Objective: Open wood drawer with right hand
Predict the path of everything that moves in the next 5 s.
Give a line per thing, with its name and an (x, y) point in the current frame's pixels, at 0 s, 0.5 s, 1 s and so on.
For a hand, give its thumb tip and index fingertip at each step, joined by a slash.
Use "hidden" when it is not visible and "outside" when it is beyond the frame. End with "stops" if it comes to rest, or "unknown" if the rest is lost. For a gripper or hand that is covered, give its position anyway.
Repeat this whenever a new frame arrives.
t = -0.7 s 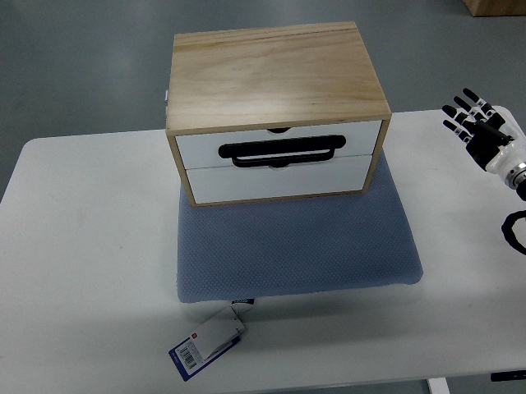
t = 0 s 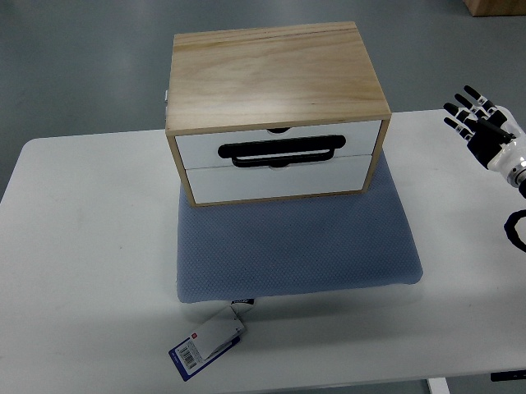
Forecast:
black and white robot hand: (468, 121)/(466, 87) (471, 118)/(469, 83) (475, 114)/(472, 79) (477, 94)/(479, 57) (479, 70)/(487, 31) (481, 45)/(495, 4) (471, 36)/(464, 10) (407, 62)/(377, 11) (348, 116)/(299, 64) (318, 150)/(268, 104) (299, 175)/(256, 133)

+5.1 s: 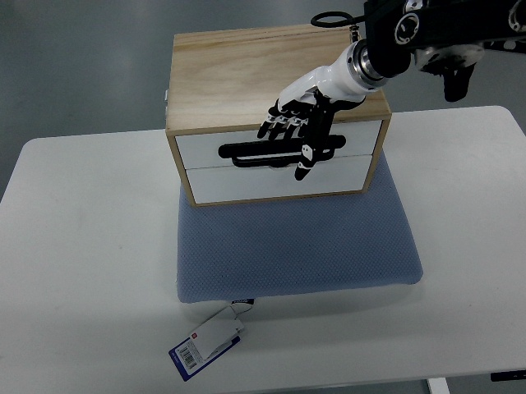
white-fronted wooden drawer with black handle: (279, 136) (279, 136) (279, 136) (281, 147) (283, 158) (285, 168) (287, 176) stops
black and white robot hand: (298, 178)/(259, 137) (297, 185)/(265, 144) (300, 193)/(273, 149) (308, 210)/(275, 169) (317, 227)/(277, 189) (325, 244)/(279, 209) (331, 251)/(281, 217) (335, 214)/(282, 176) (376, 90)/(343, 60) outside (478, 23)/(454, 7)

